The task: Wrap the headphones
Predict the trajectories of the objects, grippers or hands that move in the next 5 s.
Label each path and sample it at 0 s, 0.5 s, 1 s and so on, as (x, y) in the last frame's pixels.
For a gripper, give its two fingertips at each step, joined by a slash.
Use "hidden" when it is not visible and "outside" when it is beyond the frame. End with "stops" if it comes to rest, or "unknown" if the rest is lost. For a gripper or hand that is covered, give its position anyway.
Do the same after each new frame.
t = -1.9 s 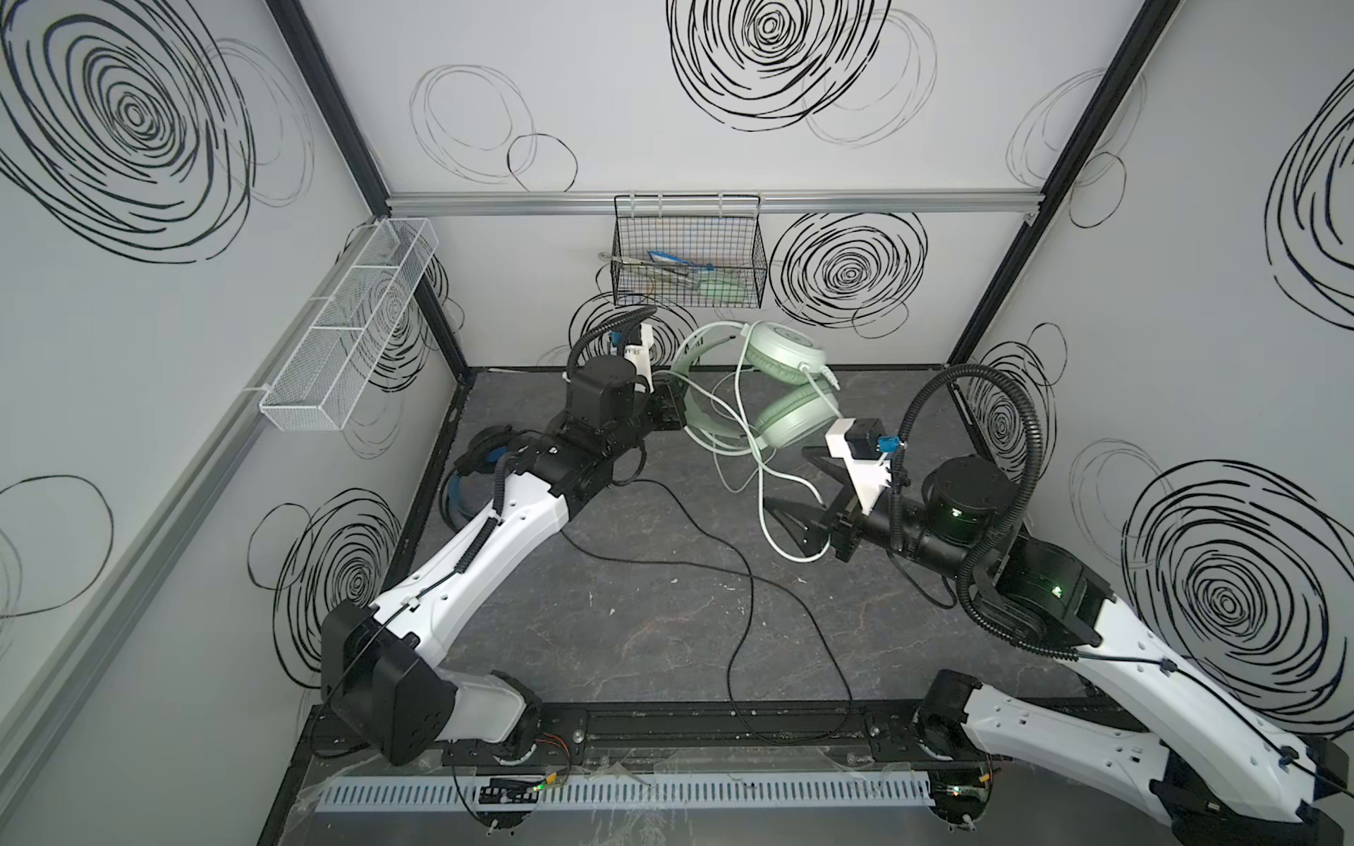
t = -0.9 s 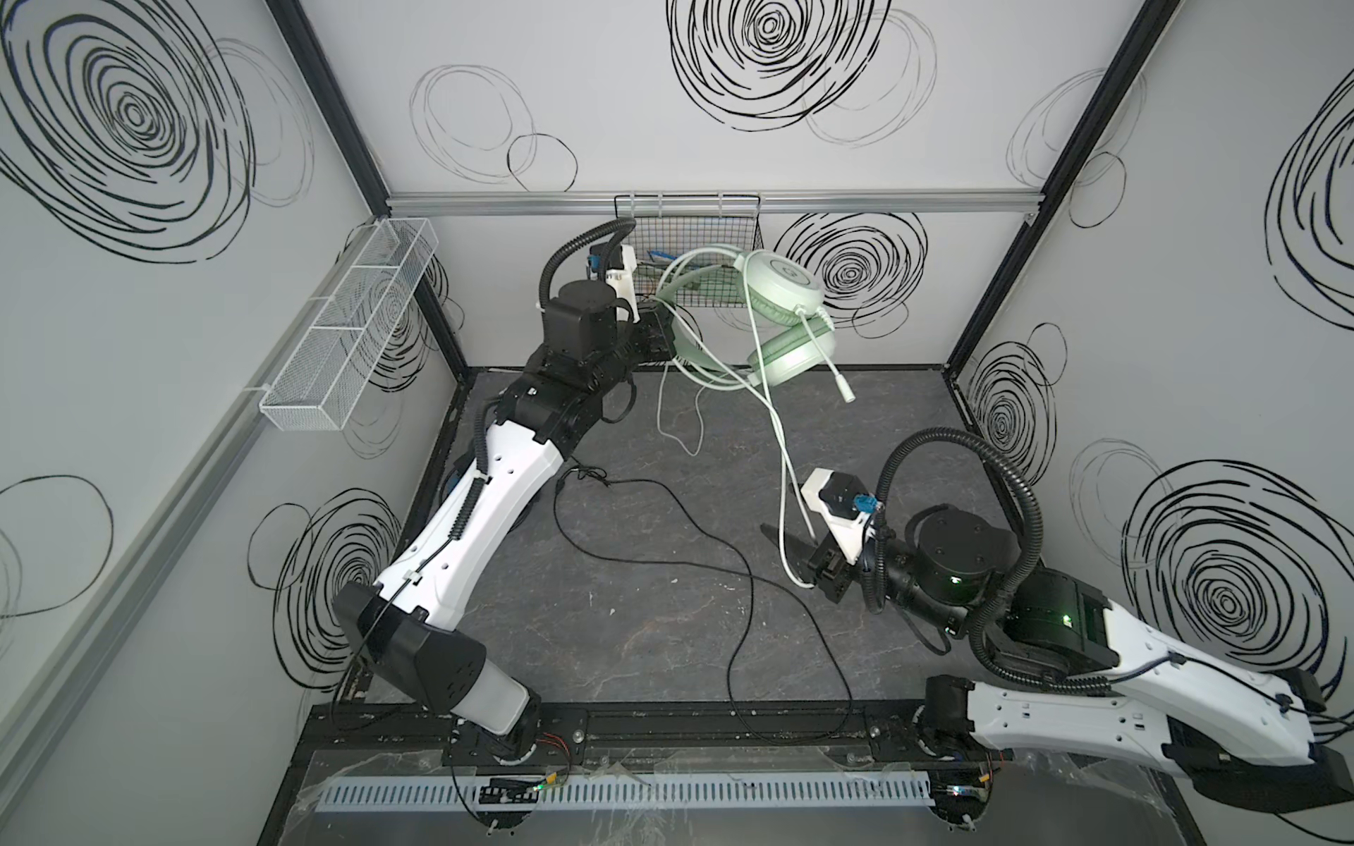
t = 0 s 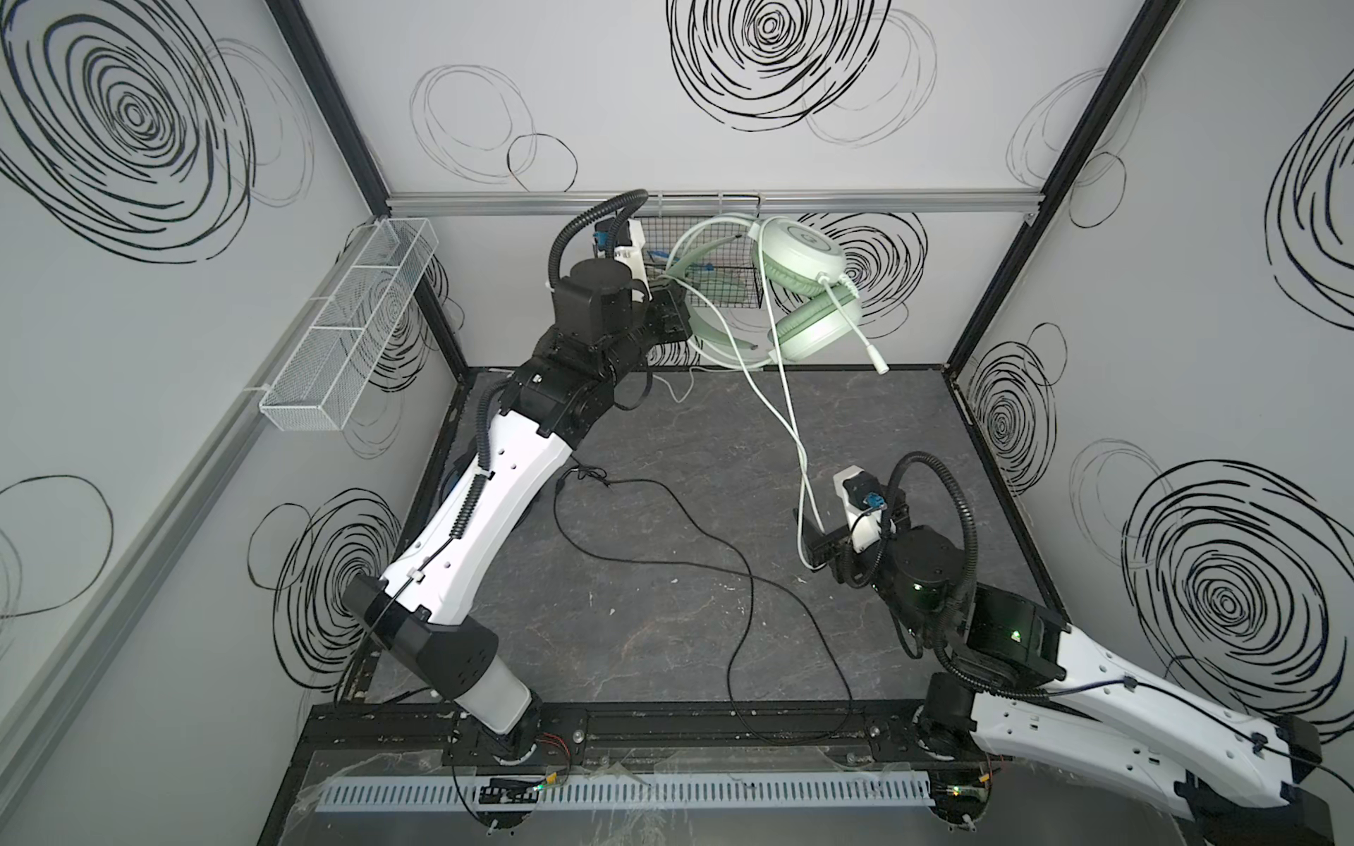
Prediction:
mint green headphones with cable: (766, 296) (764, 298) (762, 300) (753, 300) (756, 330) (760, 355) (759, 368) (757, 375) (745, 372) (743, 358) (751, 354)
robot's left gripper: (679, 283)/(681, 282) (670, 285)/(672, 285) (674, 289)/(676, 289) (661, 295)/(663, 295) (666, 318)/(668, 318) (673, 353)/(675, 353) (670, 353)/(672, 353) (669, 368)/(671, 368) (662, 365)/(664, 365) (655, 353)/(657, 352) (670, 346)/(672, 345)
robot's right gripper: (796, 511)/(853, 481) (813, 473)/(868, 457) (807, 470)/(857, 453) (784, 495)/(833, 460) (794, 494)/(850, 459) (788, 485)/(842, 453) (801, 475)/(854, 437) (784, 481)/(829, 435) (775, 507)/(822, 446) (812, 442)/(875, 401) (740, 396)/(776, 363)

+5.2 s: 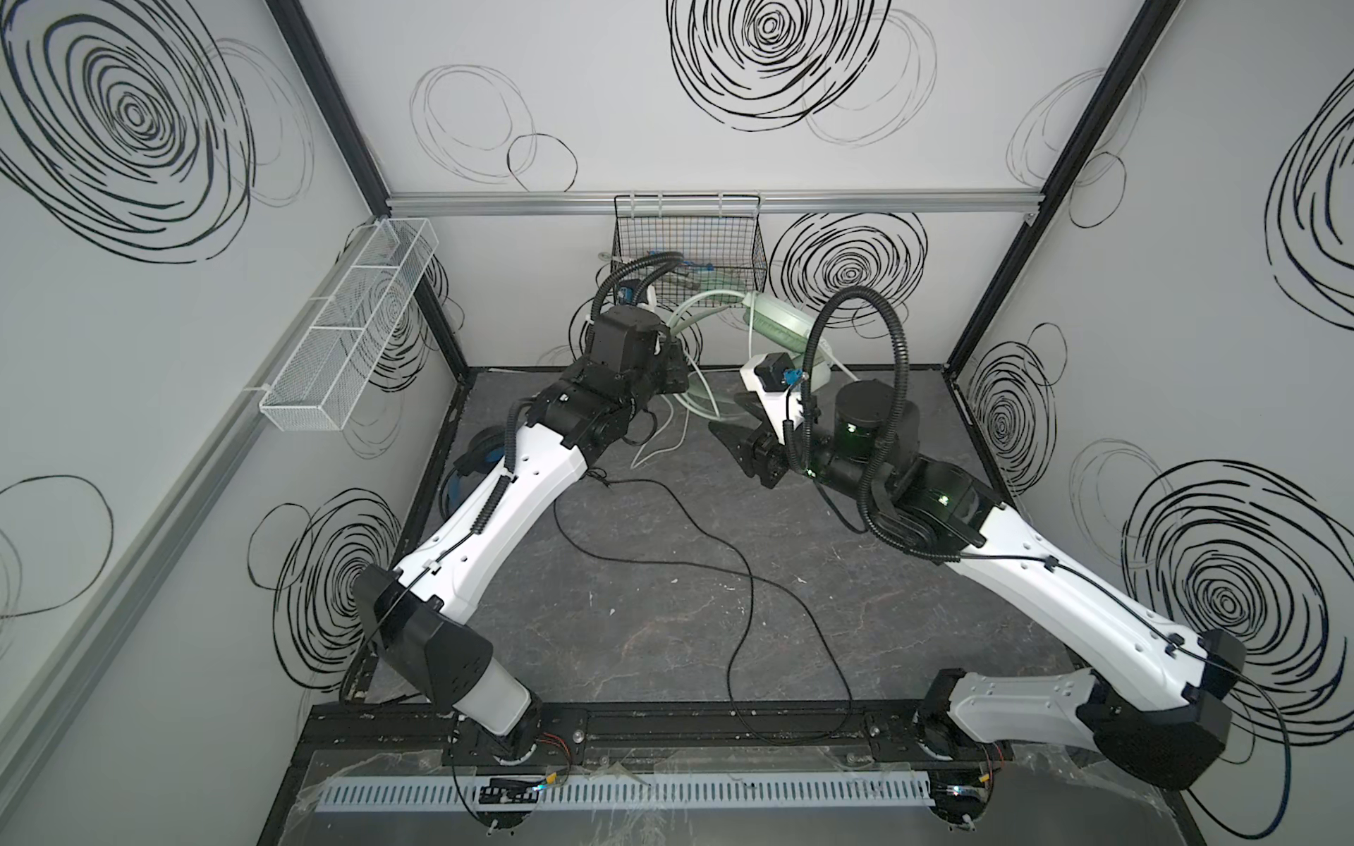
mint green headphones with cable: (753, 355) (755, 357) (755, 368) (762, 387) (769, 398) (770, 404) (768, 408) (763, 413) (738, 384) (708, 356) (672, 320)
robot's left gripper: (671, 348)/(673, 348) (675, 350)/(677, 350) (676, 361)/(678, 361) (685, 374)/(687, 374) (695, 382)/(696, 382) (701, 387)/(703, 387) (710, 394)/(712, 394) (702, 401)/(704, 401) (668, 384)/(669, 384) (634, 375)/(635, 374) (601, 352)/(603, 351)
robot's right gripper: (714, 421)/(738, 397) (712, 409)/(728, 392) (704, 401)/(722, 384) (704, 396)/(723, 381) (712, 411)/(729, 396) (713, 421)/(731, 406) (711, 422)/(724, 412) (722, 417)/(723, 416) (740, 414)/(741, 413) (810, 433)/(811, 432) (921, 466)/(922, 465)

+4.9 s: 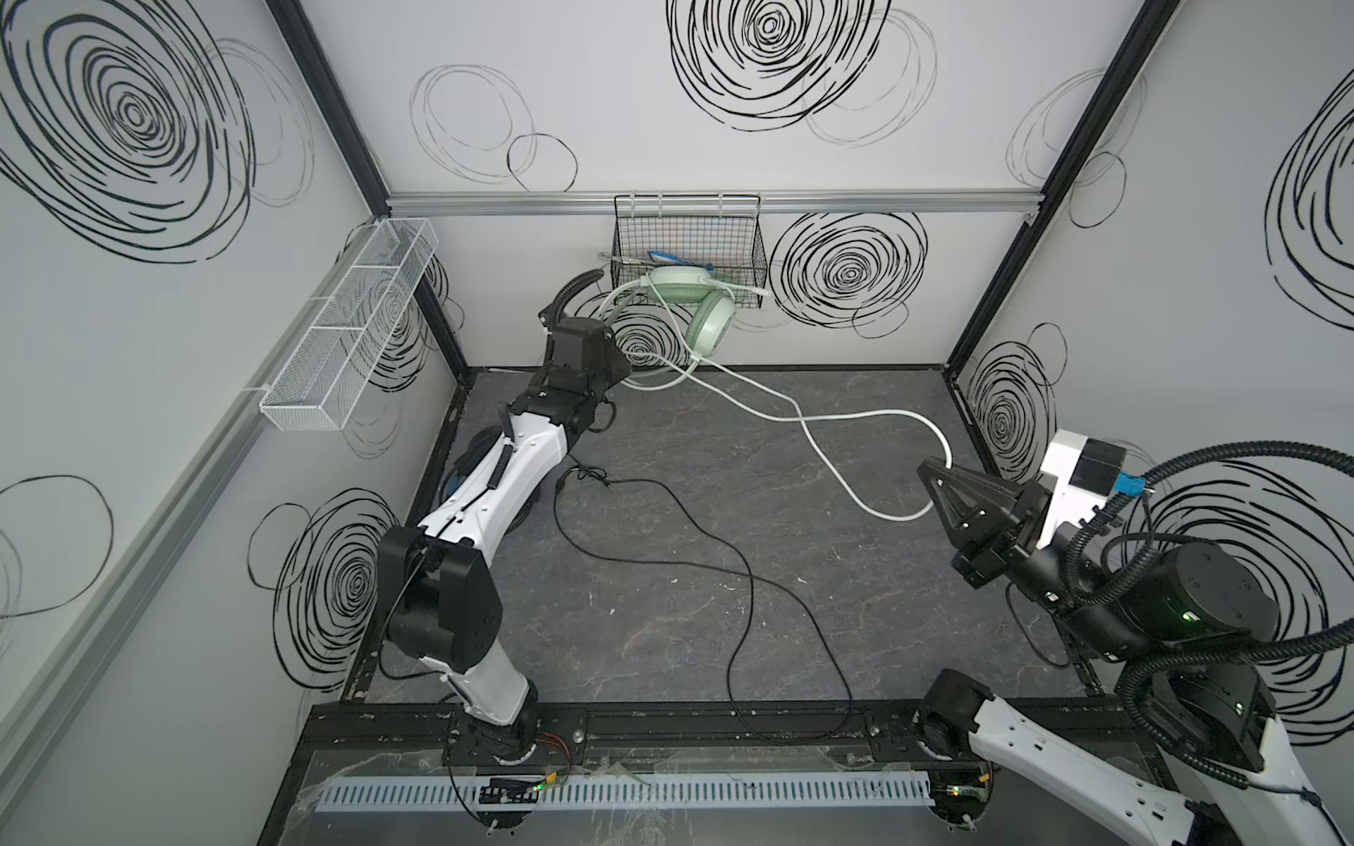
mint green headphones with cable: (677, 324) (638, 300) (610, 289) (591, 285) (649, 298) (701, 313) (743, 321) (767, 315) (770, 310) stops
robot's left gripper: (606, 354)/(607, 353) (578, 339)/(579, 338) (550, 326)/(551, 325) (518, 321)/(519, 320) (565, 332)/(566, 331) (635, 348)/(636, 347) (659, 344)/(661, 344) (688, 347)/(689, 346) stops
robot's right gripper: (918, 461)/(919, 460) (977, 503)/(978, 503) (1009, 483)/(1011, 484) (980, 485)/(1003, 489) (801, 438)/(845, 415) (729, 443)/(749, 415) (726, 453)/(747, 419) (703, 454)/(723, 420) (729, 484)/(744, 445) (689, 472)/(700, 448) (674, 475)/(683, 456)

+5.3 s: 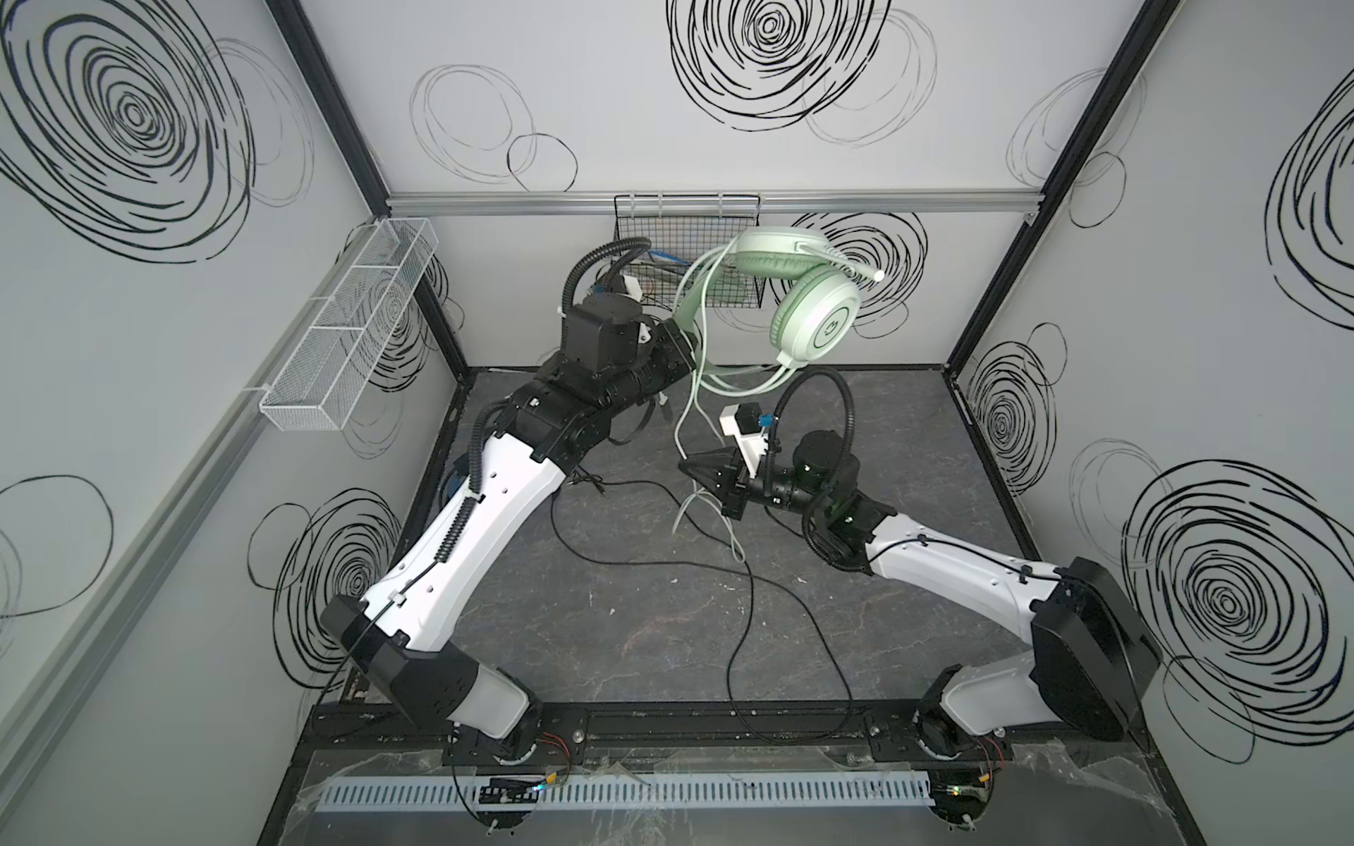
mint green headphones with cable: (776, 305) (722, 297) (650, 294) (676, 295) (710, 288) (738, 289) (752, 305) (759, 323) (763, 336) stops
robot's left gripper: (693, 340)/(695, 339) (623, 333)/(624, 332) (579, 331)/(580, 330) (608, 334)/(610, 333) (620, 290)/(622, 290) (645, 287)/(647, 287) (671, 305)/(672, 305) (673, 317)/(675, 317) (678, 316)/(680, 316) (683, 326)/(684, 326) (681, 338)/(682, 338)
robot's right gripper: (682, 462)/(682, 461) (767, 468)/(767, 467) (881, 441)/(882, 441) (865, 401)/(921, 410) (822, 405)/(859, 427) (769, 409)/(779, 453) (720, 414)/(727, 462) (726, 428)/(731, 478) (719, 434)/(727, 483) (712, 442)/(717, 474) (730, 446)/(731, 456)

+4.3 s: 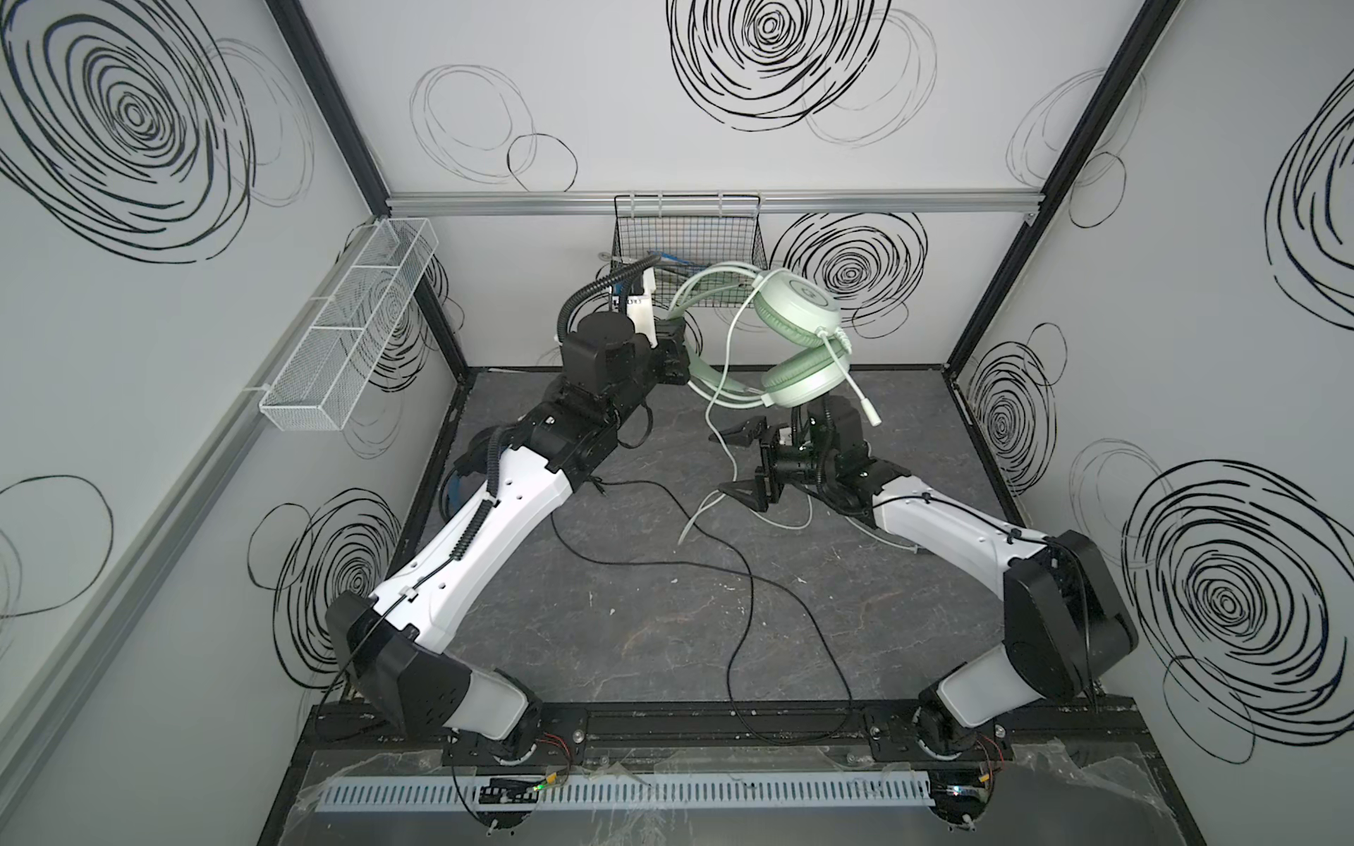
mint green headphones with cable: (766, 338) (760, 339) (754, 340) (731, 324) (722, 319) (721, 314) (721, 313) (703, 304) (689, 313) (680, 335) (672, 357)
robot's left gripper: (682, 321)/(683, 321) (683, 337)/(685, 337) (666, 334)/(668, 333) (641, 317)/(643, 317) (634, 316)/(636, 315) (635, 309)/(637, 309) (636, 309)/(638, 309) (627, 309)/(629, 309) (578, 295)/(579, 295) (560, 309)/(561, 308) (580, 334)/(581, 333)
robot's right gripper: (712, 438)/(719, 482) (718, 452)/(720, 468) (742, 450)/(743, 450) (749, 428)/(763, 465) (754, 486)/(773, 528) (702, 493)/(723, 536) (661, 496)/(683, 537) (647, 499)/(663, 529) (674, 501)/(675, 502) (741, 464)/(741, 464) (785, 433)/(785, 434)

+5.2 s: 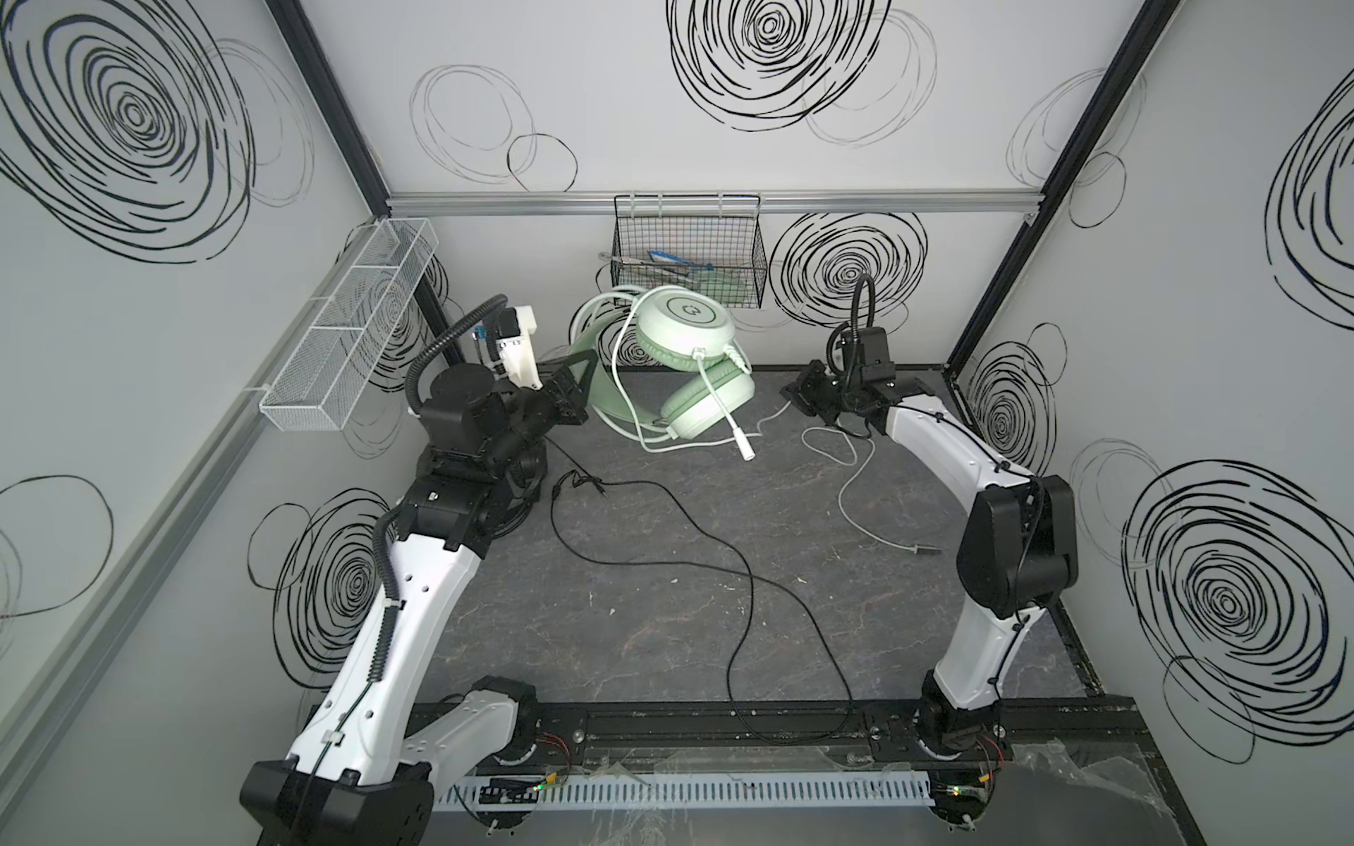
mint green headphones with cable: (669, 366) (706, 437) (718, 465) (708, 456) (706, 459) (722, 492) (721, 495) (711, 478) (693, 439) (676, 399) (665, 357)
robot's left gripper: (595, 355)/(596, 355) (643, 418)/(644, 418) (650, 439)/(651, 439) (627, 414)/(629, 415) (613, 420)/(615, 420) (650, 440)/(651, 441) (654, 469)/(655, 469) (636, 449)/(638, 449) (615, 420)/(617, 420) (582, 375)/(584, 375) (592, 339)/(594, 339)
robot's right gripper: (784, 390)/(785, 391) (811, 319)/(812, 319) (799, 272)/(800, 272) (819, 274)/(820, 274) (849, 258)/(850, 258) (843, 259)/(844, 259) (803, 264)/(804, 264) (749, 288)/(750, 287) (714, 338)/(715, 337) (716, 370)/(717, 369) (737, 373)/(738, 373)

